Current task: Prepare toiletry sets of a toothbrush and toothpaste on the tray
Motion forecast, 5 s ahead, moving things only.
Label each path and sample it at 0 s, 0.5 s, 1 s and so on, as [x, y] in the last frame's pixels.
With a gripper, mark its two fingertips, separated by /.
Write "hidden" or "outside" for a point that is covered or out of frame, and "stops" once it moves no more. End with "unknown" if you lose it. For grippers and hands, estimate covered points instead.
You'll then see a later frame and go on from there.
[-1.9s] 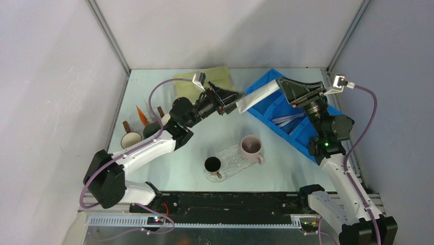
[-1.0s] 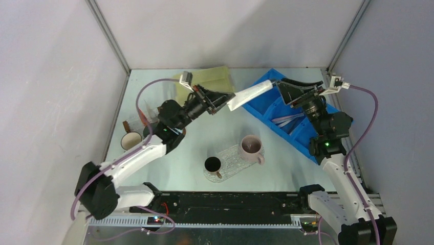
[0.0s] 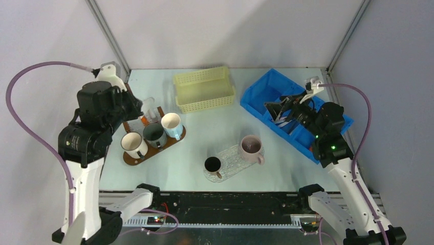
white toothpaste tube: [145, 106] hidden [123, 114] [126, 114] [127, 114] [129, 116] [131, 118] [132, 118] [132, 118] [132, 118] hidden
robot's left gripper: [141, 101]/[141, 101] [121, 108]/[121, 108] [118, 106]/[118, 106] [121, 105]/[121, 105] [121, 105]/[121, 105] [124, 107]/[124, 107] [127, 109]/[127, 109] [127, 114]/[132, 112] [113, 111]/[132, 102] [131, 99]/[153, 94] [169, 99]/[188, 99]
robot's right gripper: [266, 102]/[280, 96] [259, 116]/[278, 105] [263, 112]/[284, 102] [266, 109]/[287, 101] [267, 107]/[288, 101] [269, 102]/[289, 97] [269, 103]/[289, 98] [270, 105]/[290, 99] [281, 109]/[303, 107] [301, 117]/[321, 125] [313, 129]/[325, 141]

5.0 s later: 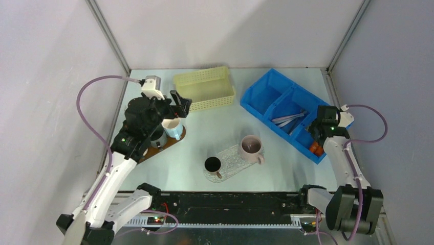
orange toothpaste tube: [317, 144] hidden [315, 143] [316, 130] [296, 104] [259, 103] [247, 112] [244, 117] [234, 126] [230, 136] [231, 143]
robot's left gripper: [172, 99]/[190, 99] [177, 99]/[195, 100] [177, 100]/[196, 101] [181, 99]/[199, 100] [187, 89]/[204, 92] [207, 88]/[221, 96] [235, 90]/[245, 100] [242, 103]/[245, 106] [238, 115]/[238, 115] [233, 125]/[233, 125] [237, 135]/[237, 135]
robot's right gripper: [313, 131]/[324, 142] [309, 143]/[316, 151] [311, 147]/[311, 148] [314, 134]/[317, 137] [298, 113]/[301, 114] [260, 116]/[263, 113] [250, 123]/[252, 120] [249, 129]/[251, 125] [249, 135]/[256, 123] [259, 126]/[276, 114] [270, 118]/[291, 111]

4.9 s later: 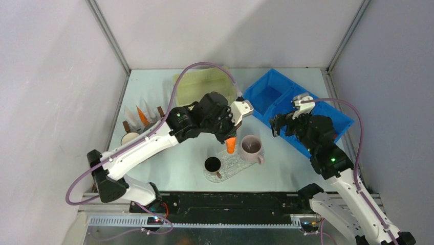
orange toothpaste tube: [231, 142] [234, 147] [235, 151] stops
robot's left gripper: [236, 135]/[236, 135] [240, 139]/[240, 139] [240, 144]/[240, 144] [242, 144]/[242, 144] [238, 145]/[240, 147] [236, 144]/[240, 148] [238, 147]/[238, 147] [238, 146]/[238, 146] [238, 145]/[239, 145] [233, 138]/[241, 150] [222, 120]/[236, 135]
robot's right gripper: [270, 119]/[291, 111] [274, 118]/[295, 112] [276, 117]/[298, 112] [277, 117]/[299, 112] [278, 117]/[299, 112] [280, 117]/[302, 112] [281, 117]/[303, 114] [282, 118]/[304, 114] [282, 118]/[304, 114] [284, 118]/[306, 116] [297, 123]/[318, 131]

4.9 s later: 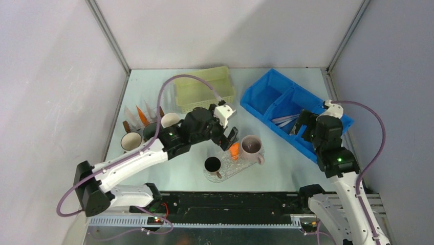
orange toothpaste tube: hidden [325, 144] [325, 144] [325, 145] [326, 147] [325, 145] [324, 145] [323, 143] [317, 138] [319, 128] [324, 105]
robot's left gripper: [224, 122]/[238, 138] [187, 107]/[206, 115] [170, 103]/[191, 109] [167, 102]/[188, 107] [166, 102]/[187, 106] [164, 103]/[185, 106] [164, 102]/[185, 106] [164, 103]/[185, 107] [164, 102]/[184, 106] [165, 101]/[185, 106] [171, 96]/[191, 102]
robot's right gripper: [295, 123]/[317, 129] [306, 129]/[321, 143] [309, 133]/[320, 148] [313, 142]/[321, 156] [311, 143]/[316, 151] [308, 134]/[312, 139] [314, 137]/[322, 146] [315, 137]/[325, 147] [310, 136]/[315, 141] [313, 131]/[316, 134] [317, 114]/[321, 117]

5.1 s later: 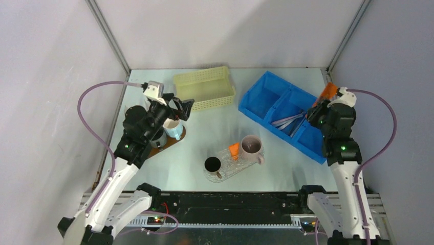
orange toothpaste tube: [325, 97] [277, 94] [243, 105] [235, 111] [232, 115] [224, 131] [224, 144] [225, 148] [226, 150] [226, 154] [227, 156]
robot's left gripper: [174, 93]/[193, 99] [191, 84]/[208, 93] [213, 88]/[228, 99] [226, 98]/[233, 102] [230, 103]/[230, 103] [223, 122]/[223, 122] [225, 138]/[225, 138] [227, 141]/[227, 141] [228, 143]/[228, 143] [229, 149]/[229, 149] [227, 144]/[232, 153]
robot's right gripper: [310, 110]/[315, 111] [274, 108]/[279, 106] [246, 121]/[250, 117] [238, 125]/[241, 120] [236, 128]/[242, 118] [252, 118]/[271, 103] [269, 110]/[291, 101] stops

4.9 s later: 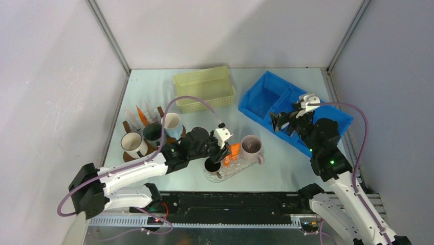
robot's left gripper: [228, 145]/[232, 152] [213, 129]/[227, 143] [174, 117]/[194, 121] [162, 119]/[183, 120] [162, 117]/[183, 118] [161, 117]/[182, 118] [162, 116]/[182, 117] [162, 116]/[183, 117] [162, 115]/[183, 116] [164, 115]/[184, 116] [167, 111]/[187, 112]
robot's right gripper: [271, 112]/[292, 104] [278, 107]/[298, 107] [282, 107]/[298, 114] [284, 117]/[290, 124] [286, 125]/[290, 129] [289, 123]/[294, 128] [288, 127]/[291, 130] [291, 128]/[291, 128] [294, 123]/[294, 123] [297, 116]/[297, 116] [295, 111]/[295, 111]

